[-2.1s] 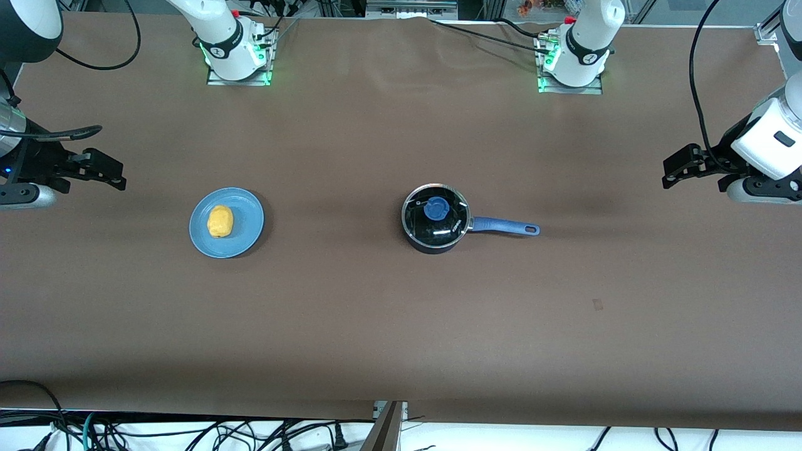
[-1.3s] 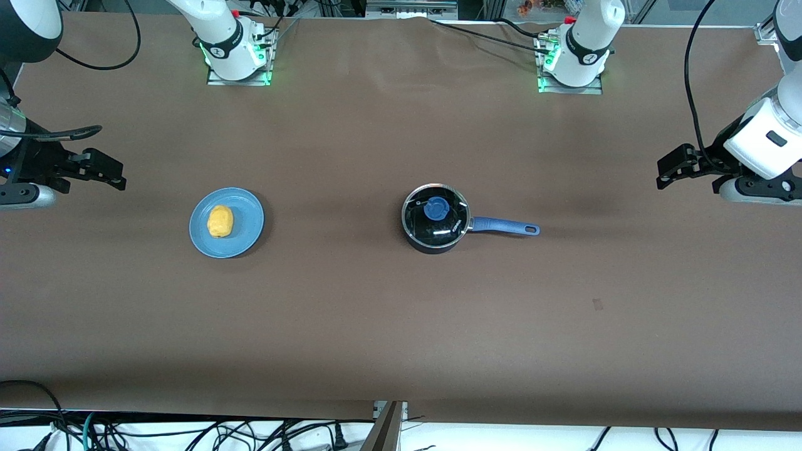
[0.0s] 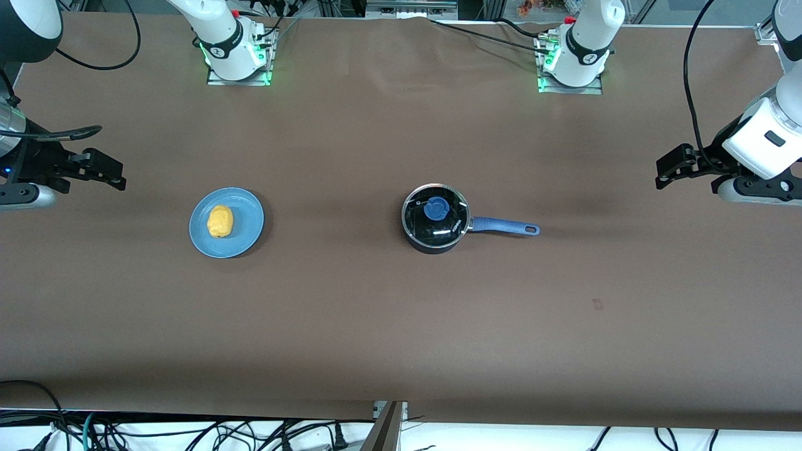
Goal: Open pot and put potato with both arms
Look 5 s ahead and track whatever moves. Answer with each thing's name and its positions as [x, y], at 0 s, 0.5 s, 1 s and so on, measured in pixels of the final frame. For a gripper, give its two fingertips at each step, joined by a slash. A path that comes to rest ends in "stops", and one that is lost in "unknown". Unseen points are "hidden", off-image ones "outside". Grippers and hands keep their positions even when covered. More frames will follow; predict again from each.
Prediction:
robot's left gripper: [660, 183]/[712, 186] [659, 184]/[711, 187] [661, 184]/[713, 187] [660, 184]/[712, 187] [660, 184]/[711, 187] [627, 194]/[673, 197] [543, 181]/[587, 182] [473, 180]/[514, 175] [423, 188]/[460, 184] [418, 199]/[454, 198] [417, 204]/[452, 203]
robot's right gripper: [70, 188]/[121, 185] [70, 188]/[121, 185] [70, 188]/[121, 185] [70, 188]/[121, 186] [76, 192]/[126, 189] [85, 196]/[133, 193] [92, 199]/[139, 196] [98, 201]/[144, 199] [133, 226]/[173, 224] [159, 236]/[196, 234] [190, 237]/[225, 237]

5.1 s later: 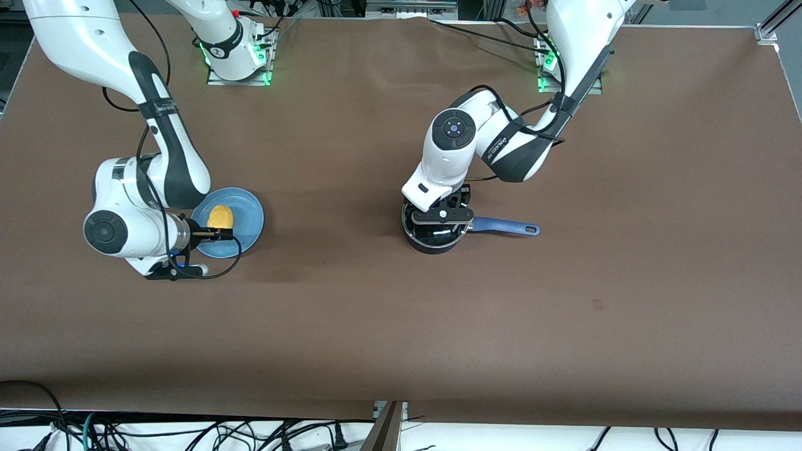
yellow potato: [221, 222] [221, 222] [221, 222] [221, 222] [221, 232] [281, 225] [371, 208] [420, 212] [430, 216] stops
glass lid with blue knob: [435, 215] [436, 217] [437, 218] [458, 220] [548, 232] [611, 235] [615, 236] [612, 242] [615, 248] stops
robot's left gripper: [418, 204]/[452, 204] [420, 205]/[450, 205] [425, 207]/[446, 207] [439, 212]/[461, 211] [545, 219]/[563, 222] [612, 224]/[629, 230] [610, 222]/[624, 228] [611, 231]/[625, 238] [621, 230]/[652, 246] [663, 227]/[702, 243] [667, 183]/[718, 196]
robot's right gripper: [192, 236]/[227, 235] [196, 225]/[229, 224] [201, 224]/[233, 224] [209, 223]/[231, 223] [205, 236]/[226, 235] [262, 231]/[285, 232] [364, 202]/[386, 207] [421, 212]/[442, 216] [420, 216]/[440, 221] [411, 214]/[444, 220] [351, 228]/[388, 231]

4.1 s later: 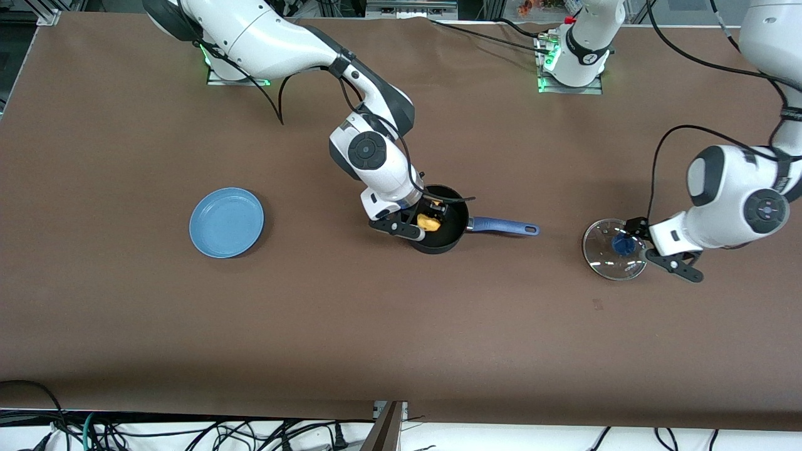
robot's left gripper: [629, 232]/[662, 247] [671, 215]/[715, 231] [663, 182]/[714, 193] [659, 168]/[713, 169] [672, 157]/[724, 158] [679, 160]/[733, 159] [678, 162]/[732, 162] [677, 163]/[730, 162] [671, 162]/[725, 162] [663, 161]/[718, 162] [662, 161]/[716, 162]
robot's right gripper: [419, 216]/[441, 221] [406, 214]/[439, 220] [315, 235]/[354, 235] [196, 234]/[241, 227] [77, 205]/[129, 199] [53, 170]/[109, 165] [63, 165]/[117, 160] stops

